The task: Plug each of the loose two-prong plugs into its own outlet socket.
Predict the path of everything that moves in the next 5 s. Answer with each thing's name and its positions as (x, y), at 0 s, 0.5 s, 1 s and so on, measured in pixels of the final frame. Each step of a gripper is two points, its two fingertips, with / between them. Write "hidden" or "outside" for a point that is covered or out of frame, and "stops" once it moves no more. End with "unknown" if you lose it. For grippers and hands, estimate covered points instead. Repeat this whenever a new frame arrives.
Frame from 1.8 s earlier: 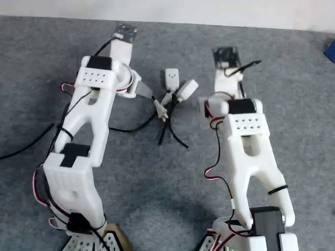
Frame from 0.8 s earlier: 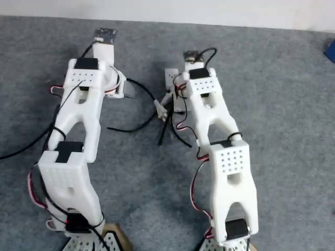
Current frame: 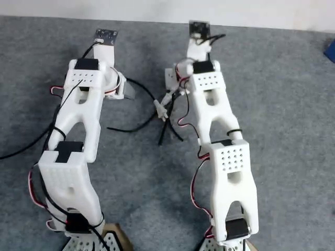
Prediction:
white outlet socket with black cord: (188, 87) (207, 96) (217, 101) (224, 104) hidden hidden (132, 146) (136, 143) (141, 138) (139, 130) (133, 120)
left gripper: (135, 98)/(115, 95) (132, 99)/(114, 96) (132, 101)/(114, 98) (127, 100)/(109, 97) (110, 99)/(91, 99) (89, 104)/(70, 105) (75, 107)/(57, 109) (100, 122)/(83, 116) (134, 138)/(118, 125) (141, 135)/(124, 120) (129, 119)/(110, 106)
right gripper: (181, 86)/(195, 86) (200, 95)/(215, 95) (210, 99)/(224, 99) (194, 108)/(207, 105) (153, 130)/(164, 122) (138, 149)/(148, 139) (128, 147)/(139, 136) (155, 145)/(168, 137) (190, 144)/(205, 140) (203, 144)/(218, 141) (201, 145)/(216, 142)

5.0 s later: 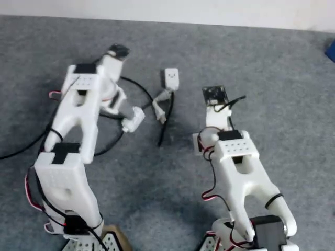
white outlet socket with black cord: (133, 120) (140, 127) (144, 130) (142, 128) (140, 125) (140, 125) (140, 125) (140, 125) (141, 126) stops
left gripper: (129, 119)/(110, 106) (128, 113)/(111, 100) (130, 115)/(115, 100) (136, 128)/(122, 110) (142, 140)/(130, 120) (155, 138)/(143, 118) (166, 136)/(155, 117) (157, 144)/(147, 123) (135, 135)/(122, 116) (156, 142)/(145, 121) (156, 152)/(146, 129)
right gripper: (201, 145)/(216, 142) (201, 145)/(216, 142) (203, 144)/(218, 141) (207, 143)/(222, 141) (211, 141)/(226, 140) stops

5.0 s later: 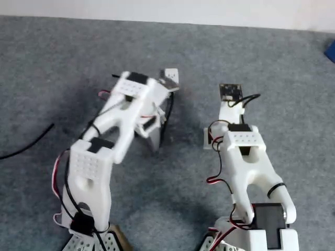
white outlet socket with black cord: (143, 128) (125, 107) (127, 117) (129, 115) (133, 111) (137, 107) (136, 108) (136, 108) (138, 105) (137, 106) (129, 111)
left gripper: (156, 152)/(146, 129) (129, 126)/(116, 107) (130, 127)/(117, 107) (133, 137)/(122, 114) (138, 122)/(126, 103) (143, 107)/(130, 93) (144, 111)/(130, 95) (142, 128)/(130, 105) (144, 120)/(132, 101) (145, 114)/(133, 99) (142, 119)/(133, 106)

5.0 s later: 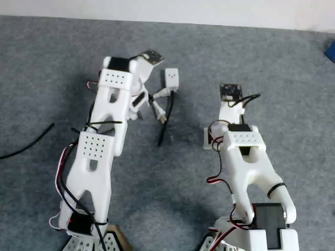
white outlet socket with black cord: (129, 111) (127, 145) (125, 172) (122, 173) (118, 161) (118, 161) (118, 161) (118, 161) (118, 161) (117, 143) (117, 144)
left gripper: (142, 119)/(133, 106) (133, 154)/(128, 138) (125, 181)/(123, 161) (122, 172)/(118, 149) (116, 152)/(108, 131) (114, 146)/(106, 124) (108, 152)/(98, 131) (117, 195)/(109, 170) (126, 195)/(120, 167) (117, 167)/(109, 142) (121, 175)/(114, 149)

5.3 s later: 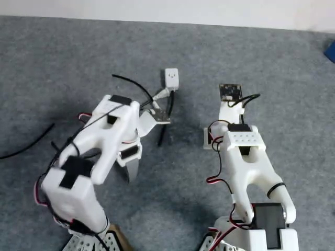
white outlet socket with black cord: (117, 144) (114, 130) (110, 117) (108, 109) (110, 110) (108, 112) (103, 117) (98, 122) (104, 132) (117, 147) (126, 153)
left gripper: (131, 182)/(126, 156) (110, 152)/(102, 131) (88, 122)/(77, 107) (86, 99)/(72, 87) (108, 109)/(93, 93) (109, 116)/(96, 99) (109, 123)/(99, 108) (110, 130)/(102, 116) (114, 145)/(110, 130) (121, 167)/(122, 147) (124, 172)/(126, 150)

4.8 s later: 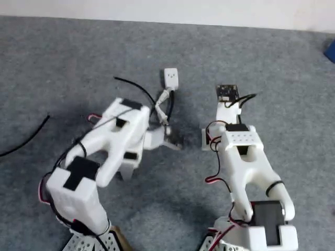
white outlet socket with black cord: (125, 156) (128, 149) (131, 145) (128, 145) (115, 142) (102, 141) (82, 141) (68, 140) (70, 140) (72, 140) hidden
left gripper: (126, 180)/(128, 158) (122, 160)/(123, 138) (124, 145)/(121, 124) (137, 147)/(130, 128) (123, 142)/(113, 125) (110, 140)/(99, 125) (89, 139)/(76, 126) (78, 137)/(63, 125) (93, 137)/(74, 127) (101, 143)/(80, 132) (88, 156)/(68, 147)

